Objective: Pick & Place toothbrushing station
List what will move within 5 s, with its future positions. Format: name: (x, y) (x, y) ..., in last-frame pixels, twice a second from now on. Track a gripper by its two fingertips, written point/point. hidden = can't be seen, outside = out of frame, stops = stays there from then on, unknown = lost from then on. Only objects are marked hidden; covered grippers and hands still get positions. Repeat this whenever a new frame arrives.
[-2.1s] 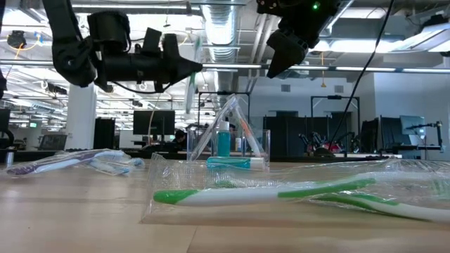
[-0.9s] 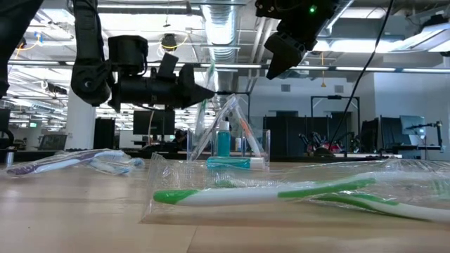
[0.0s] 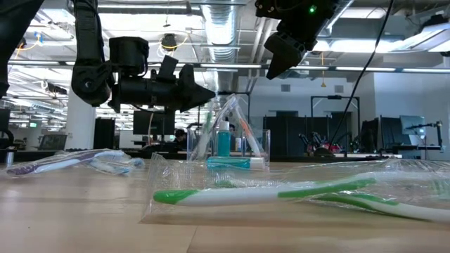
robot's left gripper: (211, 99)/(215, 95) (208, 96)/(213, 91) (189, 97)/(193, 92) (157, 123)/(161, 120) (141, 136)/(145, 134) (126, 131)/(128, 131) (110, 147)/(109, 148) (99, 148)/(92, 151) (104, 148)/(94, 151) (104, 154)/(96, 156) (92, 162)/(85, 164)

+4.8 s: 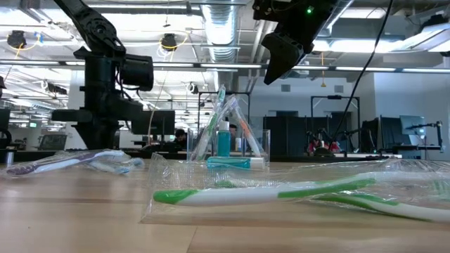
wrapped blue toothbrush: (103, 160) (101, 160) (105, 152) (118, 133) (136, 106) (155, 80) (174, 57) (187, 44) (189, 37) (189, 31) (188, 32)
robot's left gripper: (102, 157)/(96, 158) (90, 163)/(84, 164) (94, 154)/(94, 154) (103, 145)/(103, 145) (126, 117)/(126, 115) (147, 84)/(148, 82) (172, 59)/(173, 56) (186, 45)/(186, 42) (188, 36)/(188, 33) (189, 32)/(189, 28) (189, 33)/(189, 29)
robot's right gripper: (267, 83)/(270, 80) (267, 83)/(269, 80) (263, 81)/(266, 79) (247, 74)/(249, 71) (230, 63)/(231, 61) (219, 43)/(218, 40) (215, 37)/(213, 33) (213, 30)/(210, 24) (200, 47)/(197, 38) (193, 41)/(191, 32) (195, 39)/(195, 38)

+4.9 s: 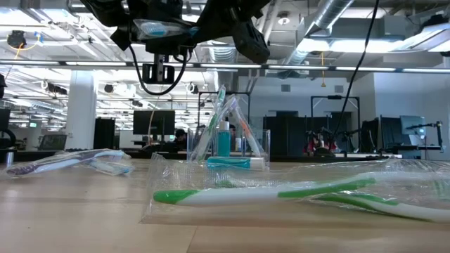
wrapped blue toothbrush: (188, 32) (188, 33) (194, 49) (208, 67) (232, 62) (246, 57) (254, 61) (259, 66) (256, 83) (252, 98) (251, 98)
robot's left gripper: (189, 32)/(189, 29) (188, 35)/(189, 24) (191, 19)/(189, 7) (190, 8)/outside (191, 11)/(187, 0) (196, 19)/(193, 9) (201, 20)/(199, 11) (200, 6)/outside (204, 16)/(203, 7) (209, 31)/(209, 23) (209, 31)/(208, 23)
robot's right gripper: (195, 38)/(194, 37) (196, 41)/(196, 40) (197, 56)/(197, 56) (203, 69)/(203, 69) (226, 59)/(226, 59) (238, 58)/(238, 58) (250, 59)/(250, 59) (253, 65)/(253, 65) (246, 82)/(246, 83) (244, 93)/(245, 93) (244, 93)/(245, 94)

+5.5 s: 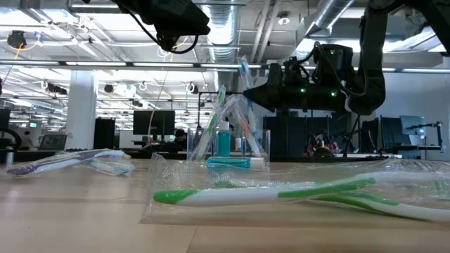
wrapped blue toothbrush: (250, 98) (249, 106) (247, 115) (248, 118) (249, 123) (250, 126) (253, 119) (256, 123) (259, 127) (262, 131) (262, 131)
robot's left gripper: (209, 30)/(208, 22) (209, 30)/(208, 22) (206, 42)/(205, 35) stops
robot's right gripper: (244, 94)/(245, 96) (242, 95)/(244, 99) (241, 103)/(245, 109) (242, 111)/(246, 116) (242, 114)/(246, 120) (244, 119)/(249, 125) (251, 107)/(256, 113) (254, 121)/(260, 124) (267, 121)/(272, 123) (288, 123)/(292, 124) (323, 124)/(322, 126)

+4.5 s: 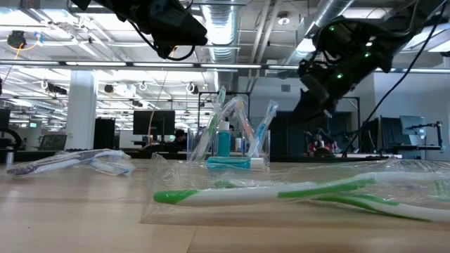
robot's right gripper: (288, 123)/(292, 124) (323, 124)/(322, 126) (360, 131)/(349, 134) (397, 154)/(378, 152) (400, 164)/(381, 158) (398, 163)/(379, 157) (398, 163)/(378, 158) (398, 164)/(378, 158) (401, 169)/(380, 163) (403, 178)/(382, 171) (394, 175)/(392, 175)

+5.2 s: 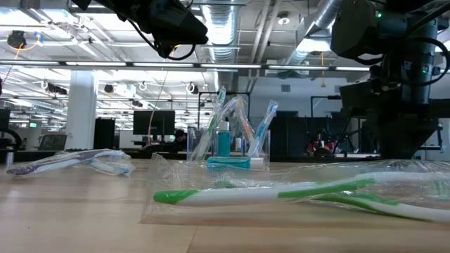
wrapped blue toothbrush: (367, 171) (354, 149) (334, 121) (316, 89) (298, 67) (280, 51) (261, 35) (251, 50) (242, 42) (234, 31) (231, 28)
robot's left gripper: (207, 40)/(206, 32) (207, 39)/(207, 32) (221, 29)/(221, 21) (242, 55)/(244, 46) (240, 52)/(241, 40) (237, 47)/(238, 35) (235, 44)/(237, 31) (235, 39)/(236, 26) (234, 39)/(235, 26) stops
robot's right gripper: (393, 175)/(393, 175) (373, 150)/(373, 150) (350, 120)/(350, 120) (335, 92)/(335, 92) (311, 74)/(311, 74) (292, 49)/(292, 49) (282, 40)/(282, 40) (269, 56)/(269, 56) (261, 33)/(261, 33) (253, 34)/(253, 34) (252, 28)/(252, 28)

